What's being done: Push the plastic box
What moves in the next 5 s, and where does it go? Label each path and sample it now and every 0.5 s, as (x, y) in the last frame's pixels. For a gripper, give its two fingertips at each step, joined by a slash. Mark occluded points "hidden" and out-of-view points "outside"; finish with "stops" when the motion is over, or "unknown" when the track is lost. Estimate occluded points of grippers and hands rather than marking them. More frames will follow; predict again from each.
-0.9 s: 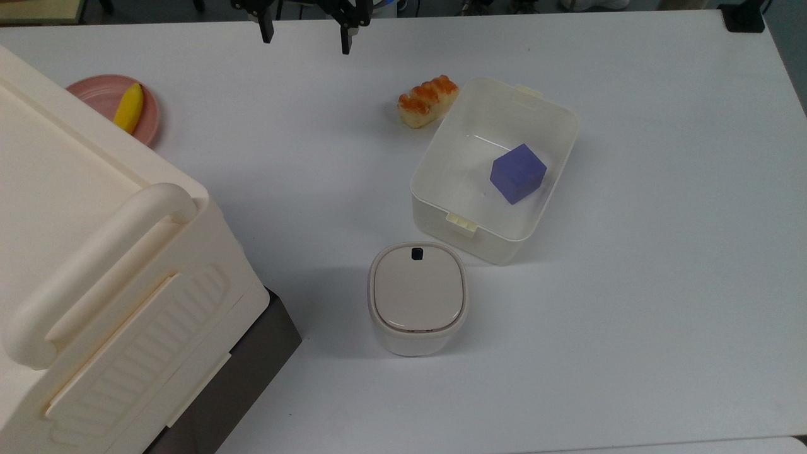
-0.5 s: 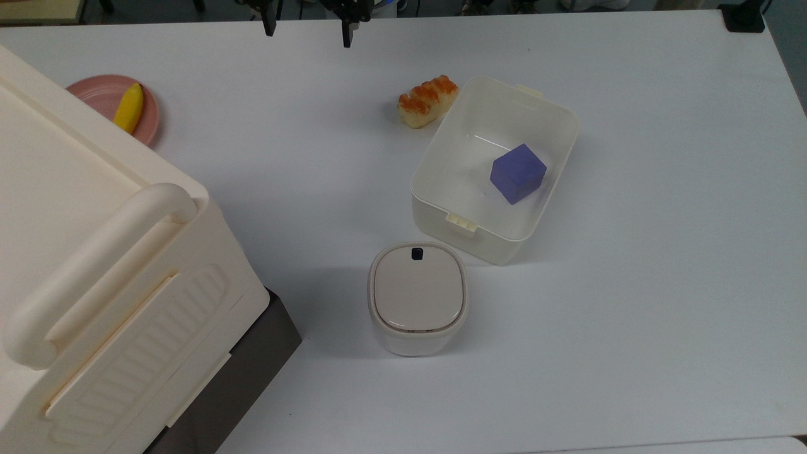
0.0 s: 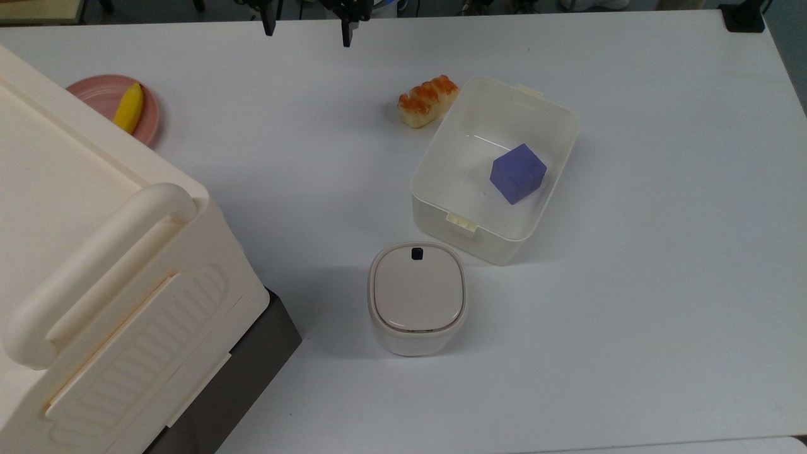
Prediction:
translucent plastic box: (494, 170) (494, 170) (494, 170) (494, 170) (494, 170) (494, 170) (494, 170) (494, 170) (494, 170) (496, 171) (517, 181)
purple cube: (518, 174) (518, 174) (518, 174) (518, 174) (518, 174) (518, 174) (518, 174) (518, 174) (518, 174) (519, 175) (539, 185)
gripper: (275, 31)/(344, 41) (277, 30)/(346, 39) (277, 30)/(346, 38) (277, 30)/(346, 38) (286, 51)/(353, 38) (300, 74)/(345, 38) (350, 110)/(379, 70) (363, 137)/(391, 99) (378, 162)/(406, 127) (395, 163)/(421, 128) (429, 172)/(454, 138)

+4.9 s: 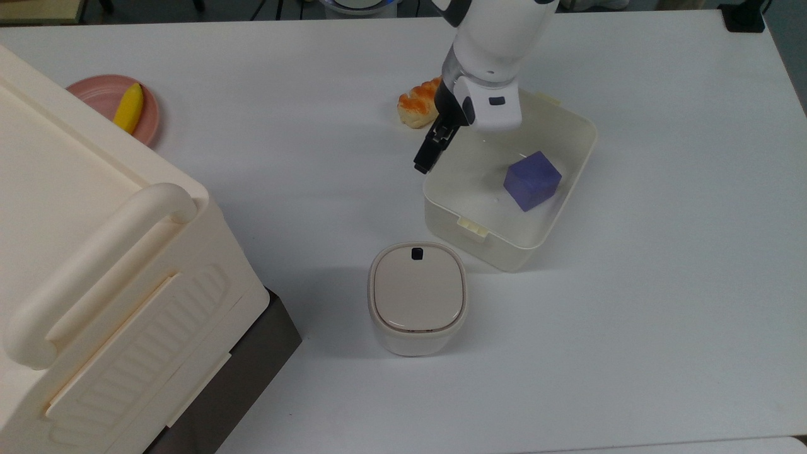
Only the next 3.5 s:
translucent plastic box: (509, 177) (547, 198) (558, 207) stops
purple cube: (532, 180) (568, 206) (580, 213) stops
gripper: (423, 169)/(447, 135) (455, 191)/(481, 158) (469, 203)/(496, 170) (418, 140)/(456, 114) (328, 31)/(398, 33) (276, 21)/(345, 34) stops

